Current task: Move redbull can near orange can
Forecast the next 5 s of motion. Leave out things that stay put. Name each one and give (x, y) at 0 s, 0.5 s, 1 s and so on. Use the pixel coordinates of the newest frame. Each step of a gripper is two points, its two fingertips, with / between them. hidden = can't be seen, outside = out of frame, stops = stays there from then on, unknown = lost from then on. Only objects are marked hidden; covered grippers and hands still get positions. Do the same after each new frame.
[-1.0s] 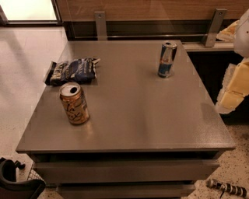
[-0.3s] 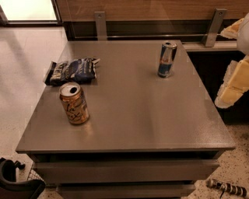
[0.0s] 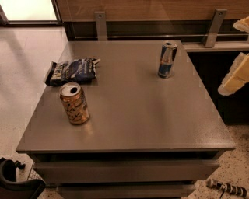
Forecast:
robot gripper with yellow fingers: (221, 92)/(234, 26) (213, 74)/(238, 19) (198, 60)/(228, 21) (195, 60)/(224, 21) (189, 64)/(216, 31) (179, 68)/(204, 41) (171, 70)/(194, 46) (167, 73)/(187, 47) (163, 75)/(182, 49) (159, 74)/(173, 51) (158, 65)/(165, 55)

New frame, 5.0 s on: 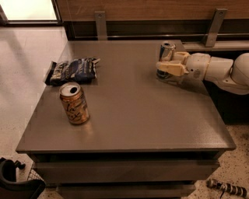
blue and silver Red Bull can: (166, 60) (165, 61) (163, 61) (161, 61) (160, 61) (151, 72) (139, 88) (125, 100) (110, 113) stops
robot gripper with yellow fingers: (158, 65)/(165, 55) (157, 65)/(163, 56) (156, 65)/(163, 56) (154, 65)/(160, 55) (152, 66)/(158, 55) (142, 77)/(149, 65) (130, 94)/(139, 81) (116, 108)/(124, 92) (101, 122)/(110, 104) stops

